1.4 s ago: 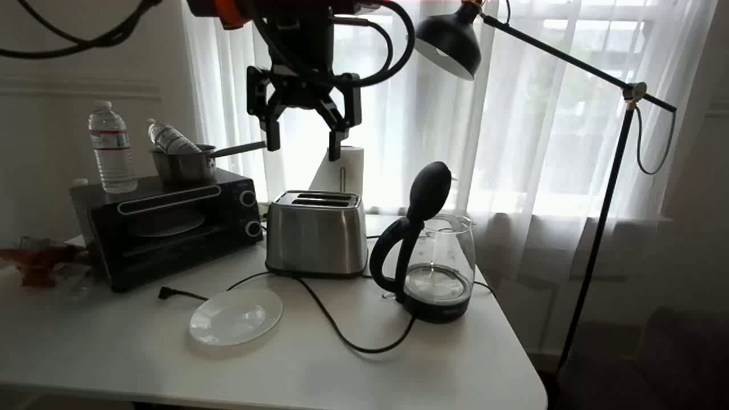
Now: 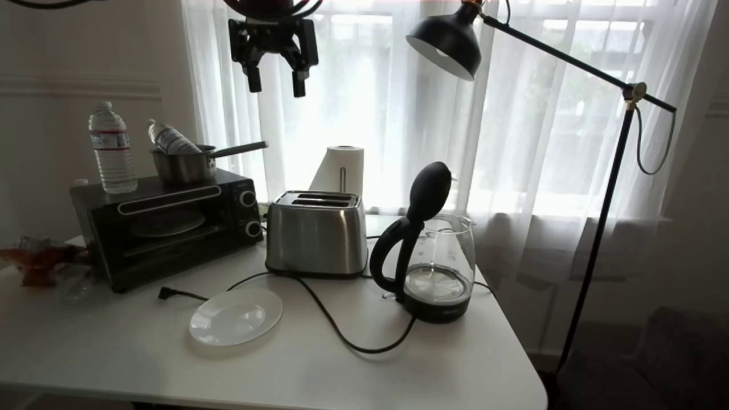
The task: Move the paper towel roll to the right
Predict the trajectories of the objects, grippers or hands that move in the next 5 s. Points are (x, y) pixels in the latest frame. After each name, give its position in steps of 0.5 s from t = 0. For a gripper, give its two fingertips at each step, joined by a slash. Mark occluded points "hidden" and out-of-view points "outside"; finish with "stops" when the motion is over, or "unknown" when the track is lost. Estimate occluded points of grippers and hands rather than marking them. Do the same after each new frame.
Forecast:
gripper: (300, 96)/(261, 93) (314, 90)/(292, 85) (328, 103)/(317, 96) (331, 102)/(320, 95) (328, 115)/(321, 108) (331, 134)/(329, 127) (338, 147)/(336, 139) (343, 152)/(342, 142) (344, 156)/(345, 145) stops

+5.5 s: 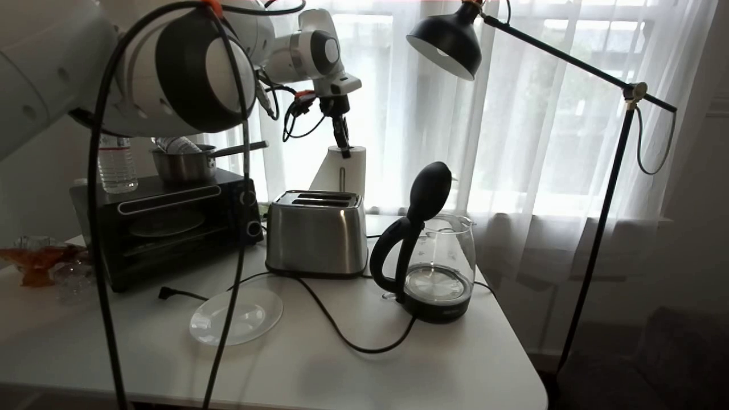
white paper towel roll: (346, 194) (350, 174) (351, 151) (350, 122) (350, 97) (352, 80) (354, 91) (344, 104) (332, 113) (328, 123) (333, 130)
gripper: (347, 158)/(348, 155) (353, 144)/(353, 142) (351, 113)/(351, 111) (350, 80)/(351, 79) (349, 51)/(350, 49) (350, 29)/(351, 27) (354, 38)/(356, 36) (347, 46)/(348, 47) (339, 46)/(339, 48) (341, 60)/(340, 62) (347, 74)/(345, 76)

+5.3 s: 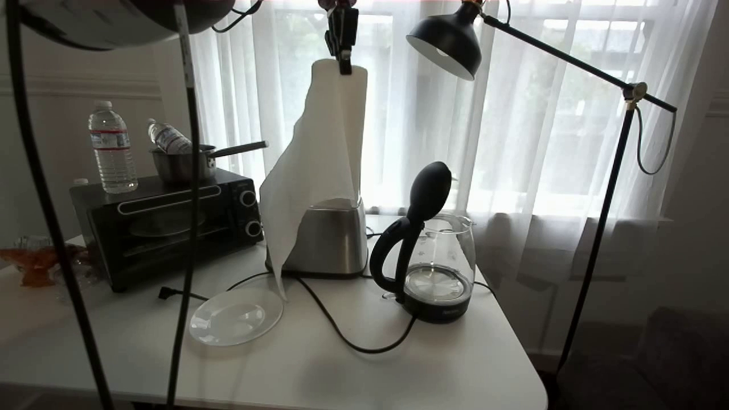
white paper towel roll: (336, 133) (341, 134) (336, 138) (357, 139) (369, 144) (379, 152) (390, 157) (415, 155) (423, 157) (405, 169) (399, 181)
gripper: (347, 74)/(345, 76) (352, 74)/(349, 75) (347, 80)/(344, 81) (371, 77)/(369, 78) (383, 86)/(383, 87) (393, 95)/(395, 95) (410, 104)/(413, 104) (417, 103)/(421, 102) (423, 95)/(427, 94) (396, 126)/(399, 124) (394, 135)/(397, 133)

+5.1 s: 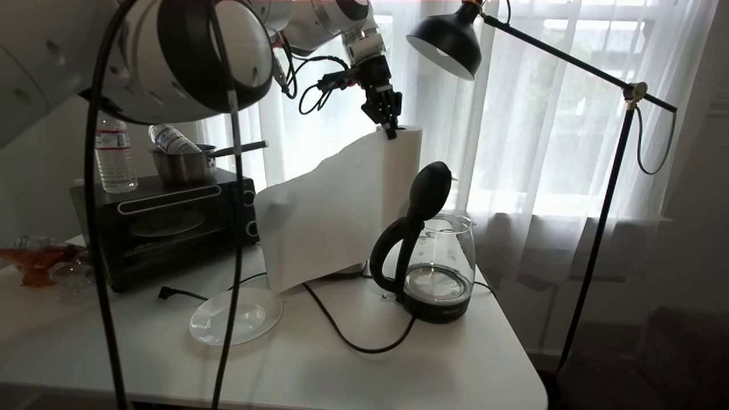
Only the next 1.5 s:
white paper towel roll: (398, 184) (397, 204) stops
gripper: (394, 138)/(396, 136) (394, 166)/(396, 165) (394, 162)/(403, 156) (392, 124)/(402, 113)

